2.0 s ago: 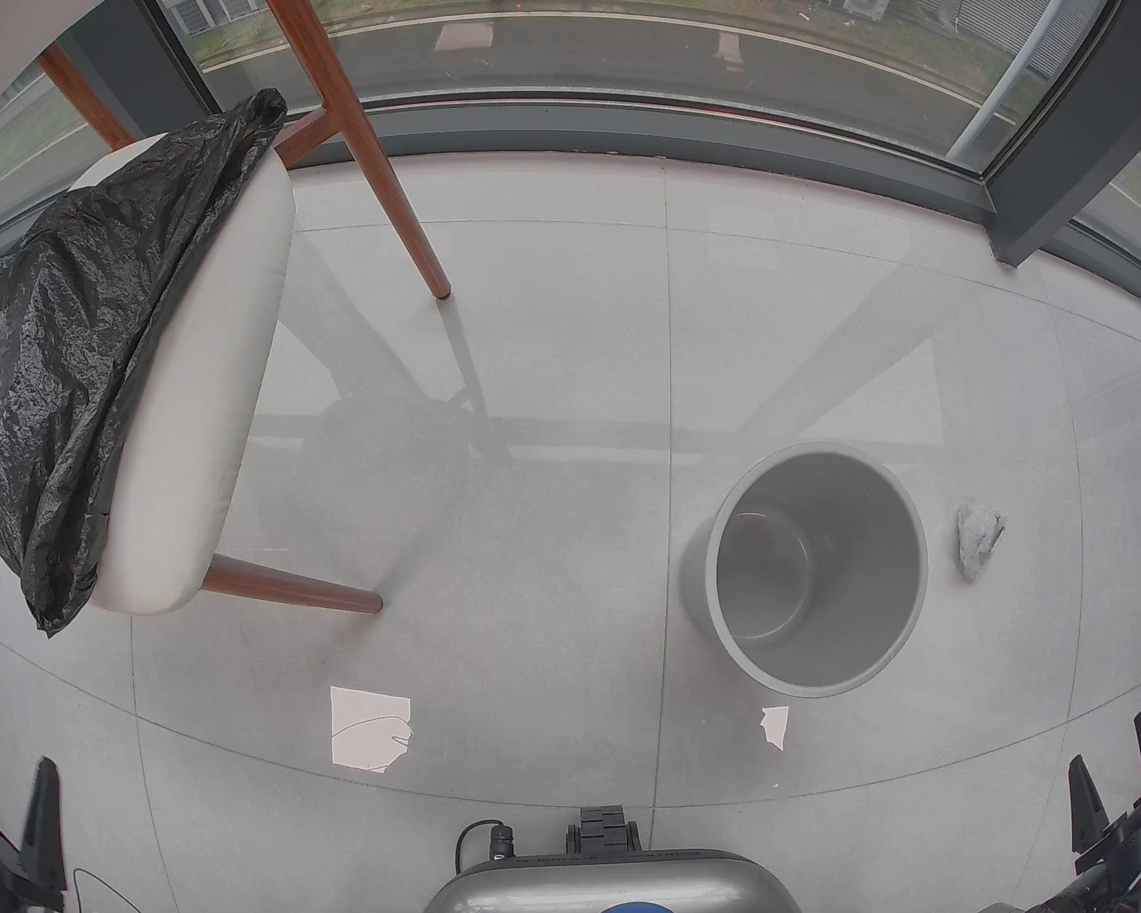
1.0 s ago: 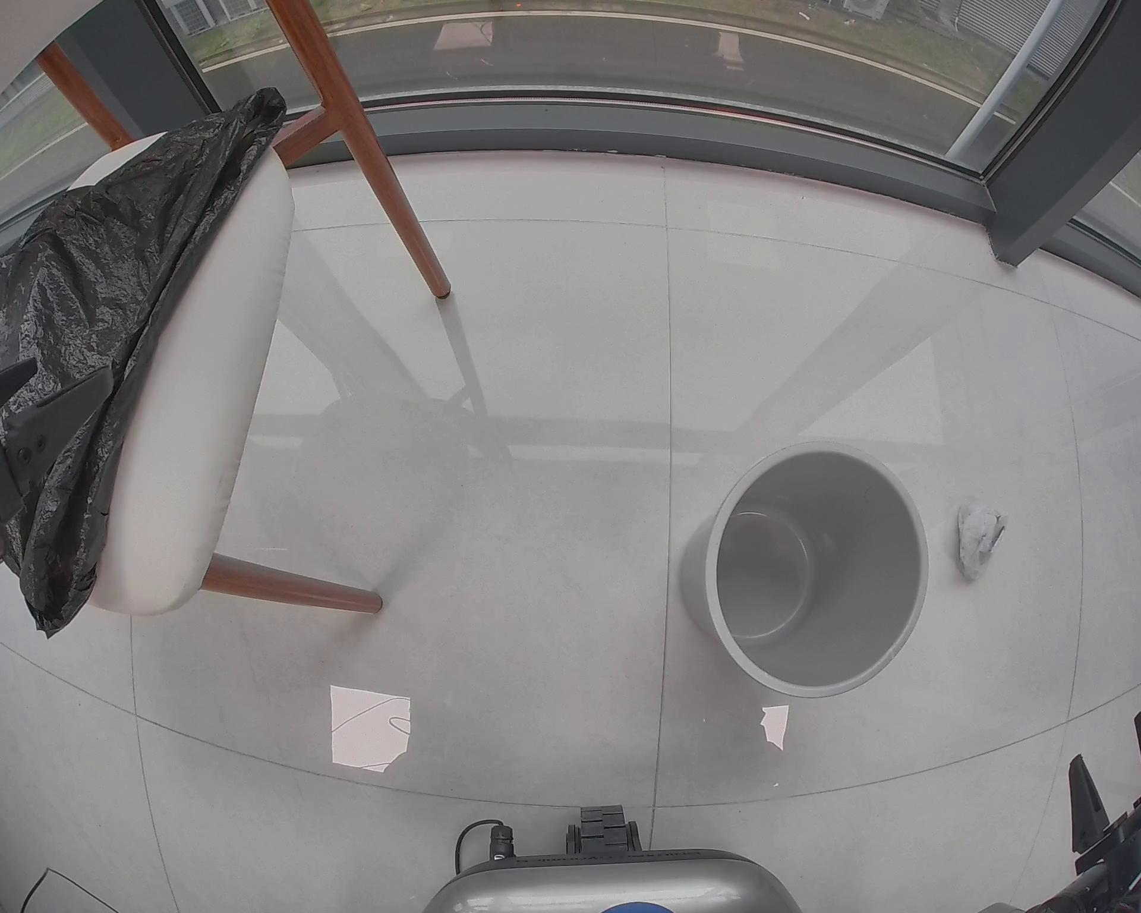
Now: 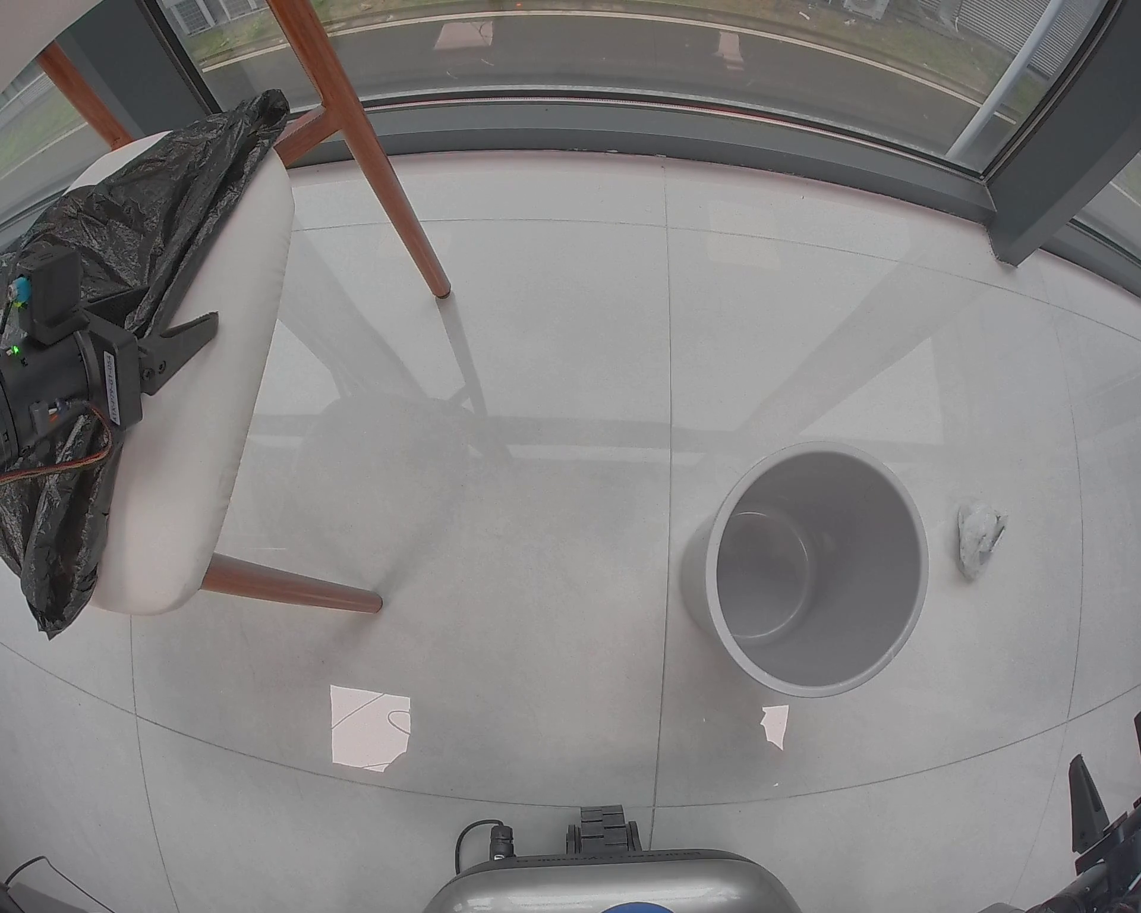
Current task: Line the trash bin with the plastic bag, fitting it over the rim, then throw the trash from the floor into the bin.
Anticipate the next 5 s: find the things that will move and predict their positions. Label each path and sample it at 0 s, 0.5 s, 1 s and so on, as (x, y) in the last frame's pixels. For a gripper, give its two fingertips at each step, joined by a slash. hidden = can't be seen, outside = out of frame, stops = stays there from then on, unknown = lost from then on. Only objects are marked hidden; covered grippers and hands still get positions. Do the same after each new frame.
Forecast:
black plastic bag: (94, 326) (101, 343) (101, 377) (131, 385) (228, 389) (349, 528) (467, 585) (501, 654) (476, 663) (470, 641) (469, 652)
crumpled white paper: (977, 538) (977, 538) (978, 538) (970, 539) (943, 546) (888, 551) (824, 558) (795, 568) stops
robot's left gripper: (150, 299)/(217, 326) (176, 316)/(181, 318) (165, 350)/(169, 349) (148, 287)/(149, 283) (170, 459)/(163, 461) (190, 684)/(176, 692) (422, 737)/(416, 746) (540, 808)/(539, 814) (526, 736)/(527, 738) (543, 681)/(545, 679) (575, 791)/(577, 790)

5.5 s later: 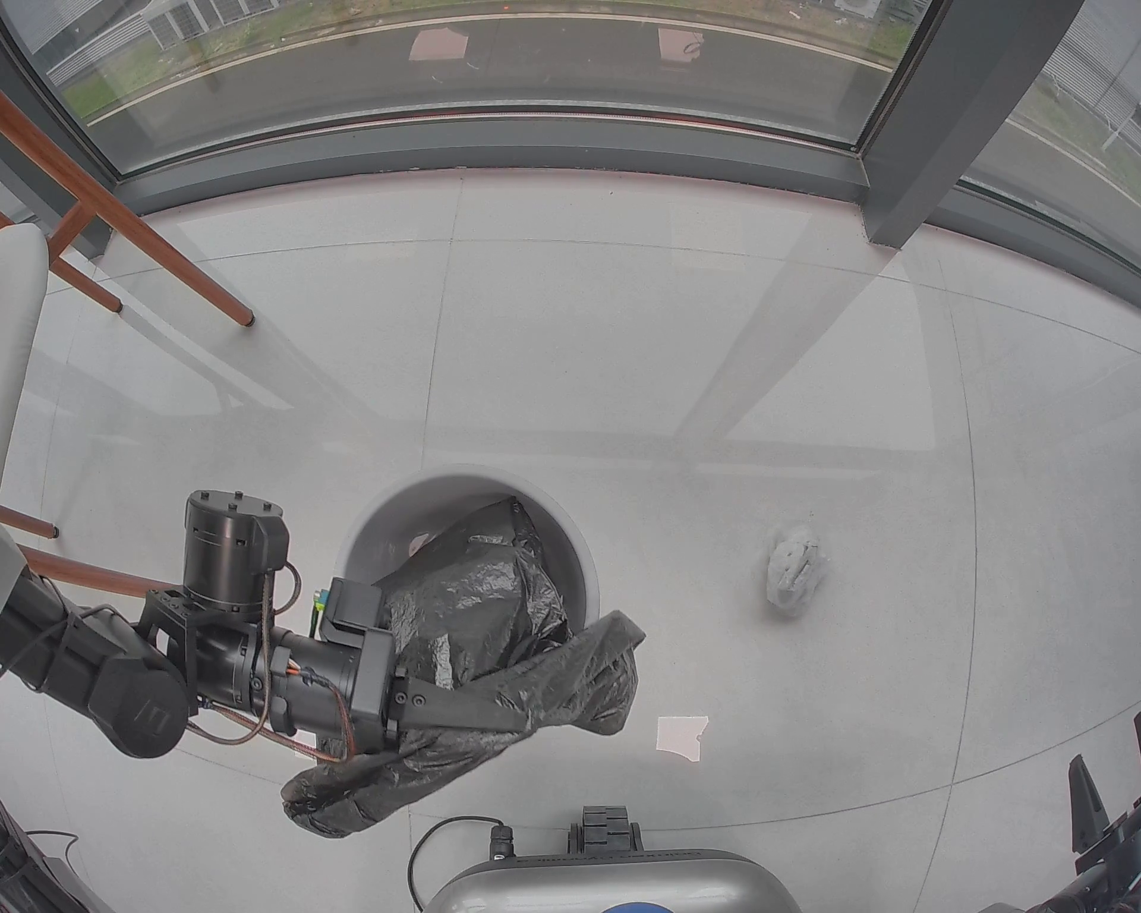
black plastic bag: (467, 663) (449, 628) (431, 592) (414, 556) (459, 555) (456, 563) (457, 568) (458, 575) (482, 603) (488, 624) (503, 631)
robot's left gripper: (524, 731)/(525, 728) (474, 585)/(475, 583) (446, 549)/(449, 550) (425, 552)/(429, 557) (436, 623)/(439, 630) (431, 656)/(435, 663) (423, 662)/(426, 669) (410, 671)/(412, 679) (461, 704)/(463, 712) (491, 719)/(492, 727) (514, 734)/(516, 742)
robot's right gripper: (1079, 757)/(1138, 720) (1080, 757)/(1138, 719) (1079, 757)/(1138, 720) (1078, 758)/(1137, 720) (1075, 761)/(1137, 719) (1095, 739)/outside (1114, 629)/(1131, 579) (916, 658)/(943, 592) (743, 627)/(808, 580) (633, 584)/(724, 545) (574, 551)/(673, 517)

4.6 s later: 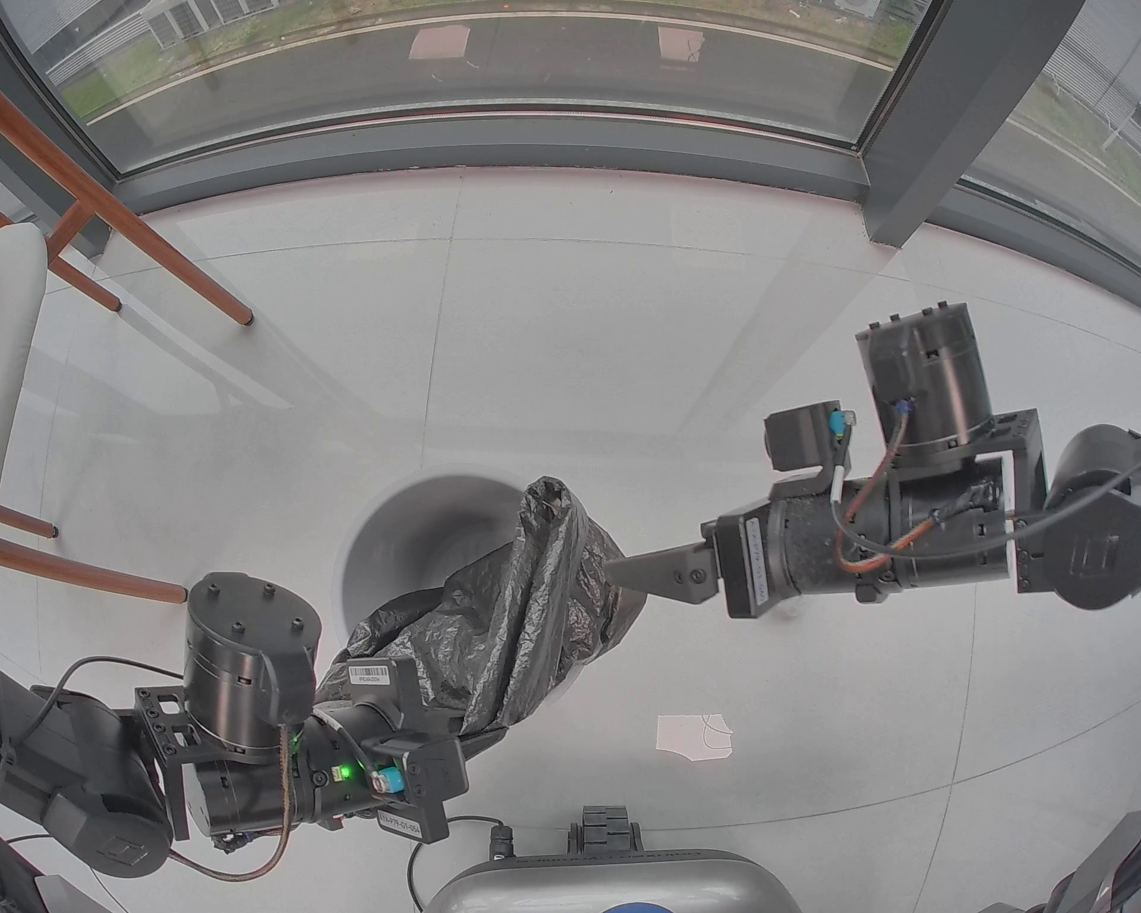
black plastic bag: (488, 628) (506, 631) (510, 626) (509, 621) (509, 621) (505, 611) (499, 595) (498, 595) (498, 605) (495, 615) (492, 624)
robot's left gripper: (497, 722)/(498, 730) (518, 731)/(519, 739) (527, 722)/(528, 730) (520, 710)/(522, 718) (503, 690)/(505, 698) (476, 661)/(479, 669) (467, 654)/(470, 663) (459, 652)/(462, 660) (427, 596)/(498, 724) (399, 605)/(472, 724) (389, 607)/(474, 714)
robot's right gripper: (612, 571)/(706, 533) (570, 555)/(669, 519) (547, 532)/(645, 499) (566, 551)/(660, 514) (603, 590)/(694, 545) (615, 626)/(704, 574) (642, 555)/(647, 553) (583, 522)/(587, 520) (578, 534)/(582, 532) (580, 527)/(584, 525) (580, 511)/(584, 509)

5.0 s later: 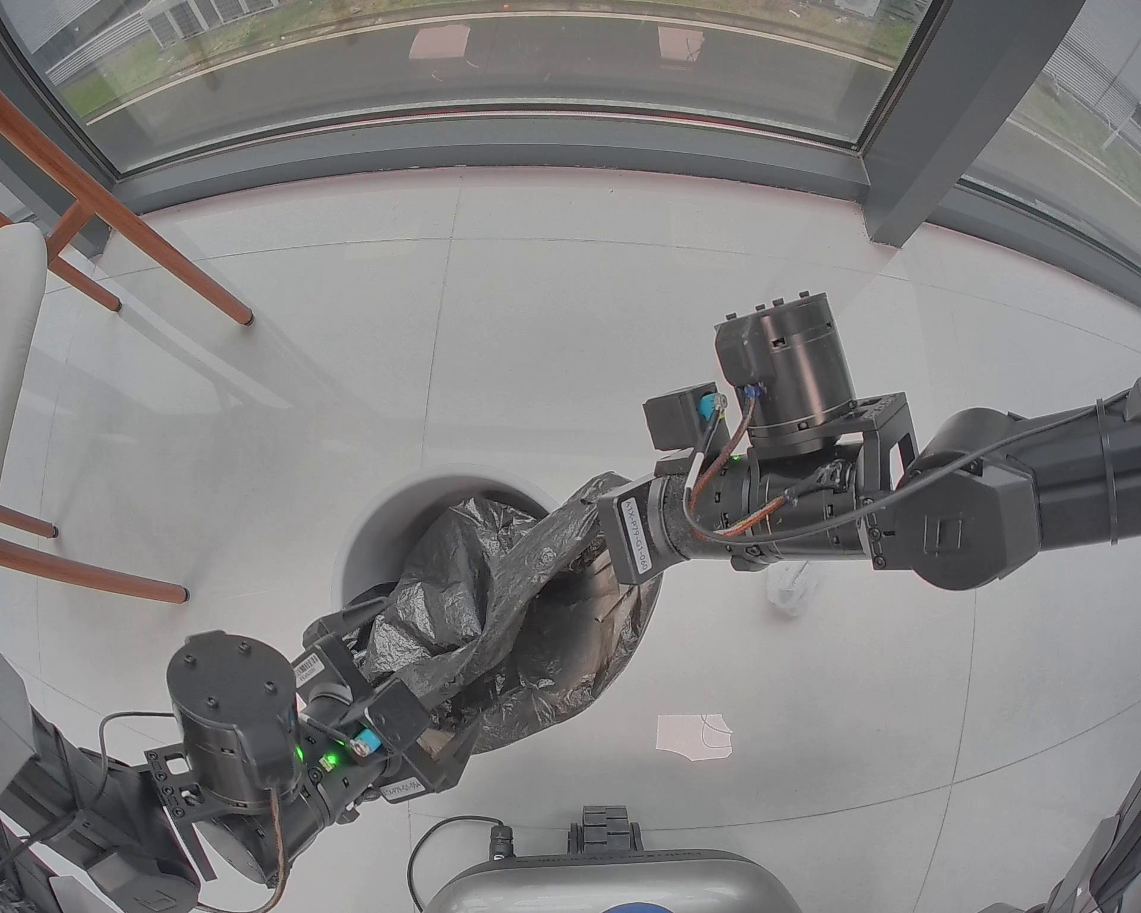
black plastic bag: (492, 624) (495, 618) (494, 606) (477, 573) (470, 559) (472, 542) (474, 530) (470, 541) (462, 560) stops
robot's left gripper: (389, 607)/(474, 714) (431, 689)/(435, 694) (427, 619)/(431, 624) (377, 483)/(380, 488) (347, 447)/(350, 452) (351, 439)/(354, 443) (342, 433)/(345, 436) (341, 432)/(345, 436) (348, 466)/(352, 470) (370, 540)/(374, 544) (391, 623)/(395, 628)
robot's right gripper: (580, 511)/(584, 509) (582, 510)/(586, 508) (588, 492)/(592, 490) (562, 469)/(566, 467) (583, 464)/(586, 463) (609, 441)/(612, 440) (624, 422)/(627, 421) (592, 452)/(661, 421) (631, 479)/(698, 443) (648, 475)/(715, 438) (653, 469)/(720, 433)

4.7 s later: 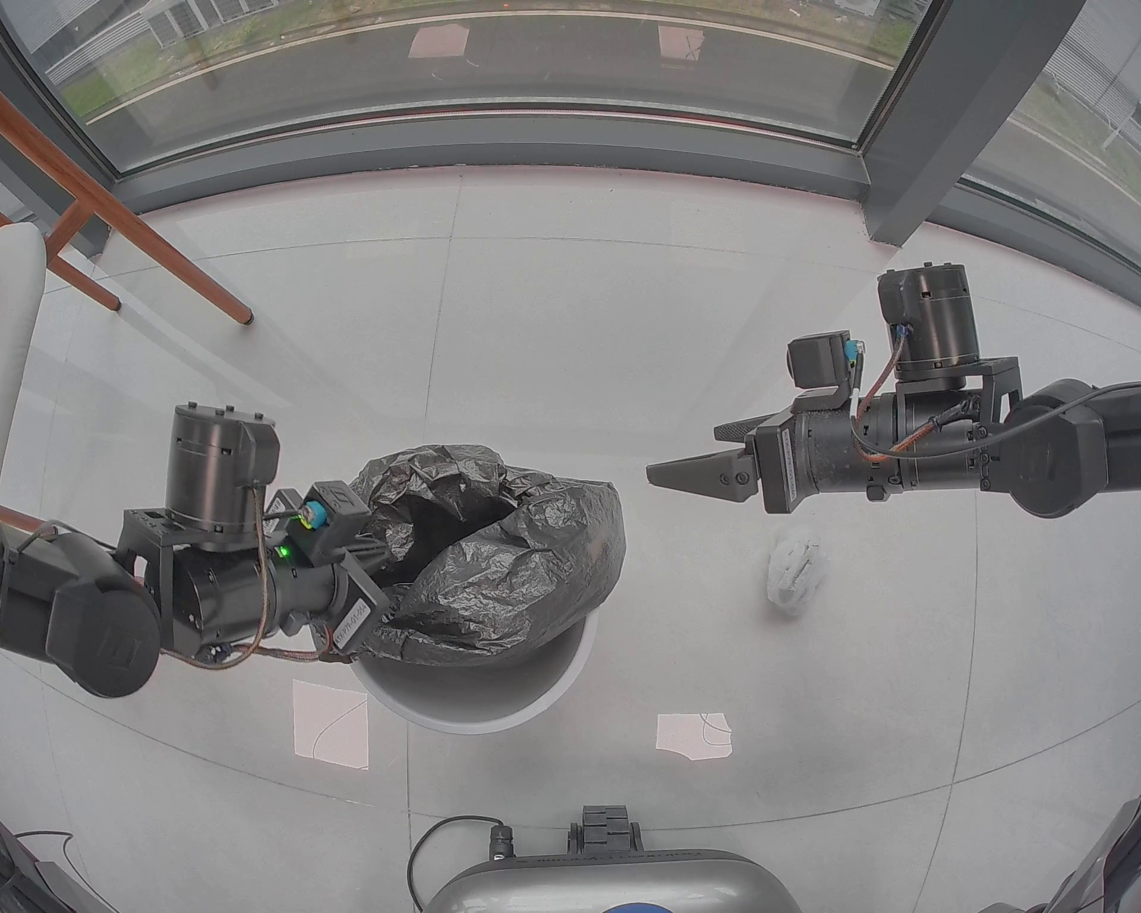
black plastic bag: (462, 560) (460, 571) (459, 582) (459, 587) (460, 587) (463, 581) (463, 581) (465, 578) (465, 596) stops
robot's left gripper: (381, 551)/(385, 555) (386, 677)/(389, 681) (393, 745)/(396, 750) (386, 652)/(446, 752) (445, 652)/(500, 761) (459, 640)/(513, 741) (454, 627)/(510, 725) (476, 658)/(485, 673) (514, 720)/(517, 724) (502, 748)/(528, 802) (426, 733)/(496, 829)
robot's right gripper: (650, 471)/(717, 435) (654, 466)/(721, 430) (656, 464)/(723, 428) (654, 464)/(721, 429) (656, 465)/(723, 430) (659, 463)/(726, 428) (659, 461)/(725, 426) (662, 461)/(728, 426) (663, 465)/(729, 430) (667, 463)/(733, 429) (685, 482)/(750, 447)

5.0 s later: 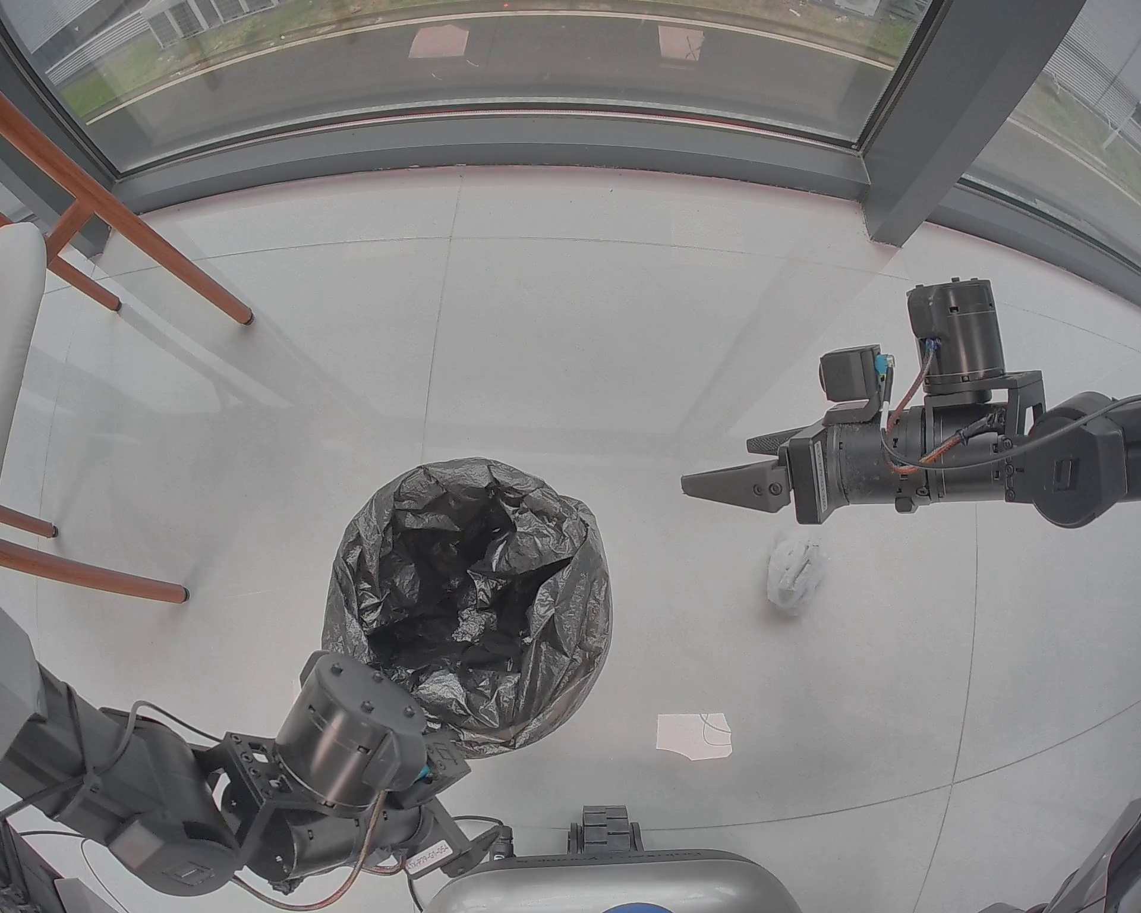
black plastic bag: (465, 604) (465, 604) (465, 604) (465, 604) (462, 610) (460, 613) (462, 603) (466, 573) (467, 512) stops
crumpled white paper: (795, 571) (795, 571) (795, 571) (795, 571) (795, 571) (795, 571) (795, 563) (795, 542) (793, 498) (797, 493) (814, 489)
robot's left gripper: (426, 733)/(496, 829) (397, 819)/outside (437, 720)/(514, 819) (438, 716)/(511, 807) (429, 755)/(491, 847) (415, 784)/(473, 876) (397, 734)/(476, 827) (319, 638)/(417, 724) (285, 518)/(395, 589) (230, 465)/(337, 517) (227, 470)/(333, 521)
robot's right gripper: (685, 482)/(750, 447) (685, 482)/(750, 447) (693, 477)/(758, 442) (701, 470)/(765, 437) (702, 470)/(766, 437) (714, 474)/(777, 442) (806, 488)/(863, 467) (882, 524)/(936, 512) (838, 489)/(896, 480) (780, 492)/(838, 481) (780, 479)/(804, 474)

